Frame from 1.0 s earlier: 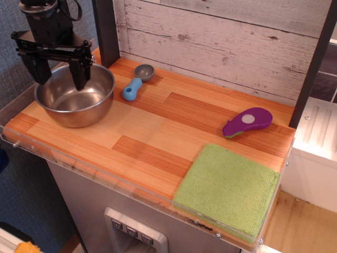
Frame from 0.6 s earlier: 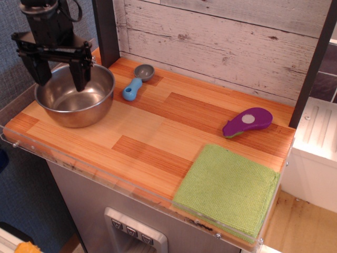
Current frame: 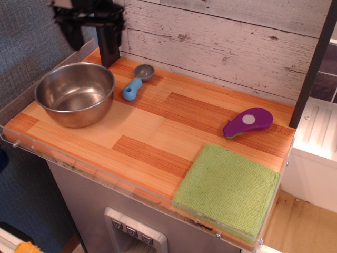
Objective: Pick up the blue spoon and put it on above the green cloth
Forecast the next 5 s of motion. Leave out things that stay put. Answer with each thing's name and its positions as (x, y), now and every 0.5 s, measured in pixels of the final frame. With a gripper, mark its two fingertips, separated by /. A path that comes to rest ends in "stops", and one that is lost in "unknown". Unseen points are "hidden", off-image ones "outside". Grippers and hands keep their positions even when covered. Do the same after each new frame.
blue-handled spoon with gray scoop: (138, 82) (138, 82) (138, 82) (138, 82) (138, 82) (137, 73) (142, 56) (173, 104) (213, 142) (221, 156) (228, 171)
black robot gripper: (77, 50)/(112, 53) (100, 50)/(133, 54) (124, 62)/(156, 66) (125, 76)/(156, 82) (125, 83)/(154, 89) (127, 74)/(153, 78) (134, 59)/(160, 59) (165, 102)/(195, 107) (201, 140)/(237, 148) (204, 150)/(245, 158) (203, 151)/(249, 161)

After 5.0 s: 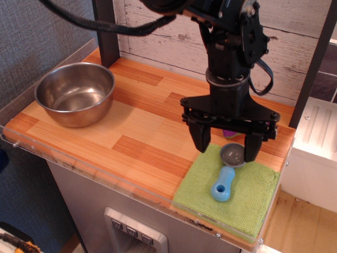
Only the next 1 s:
black robot gripper: (203, 151)/(249, 161) (178, 116)/(222, 125) (147, 83)/(184, 94)

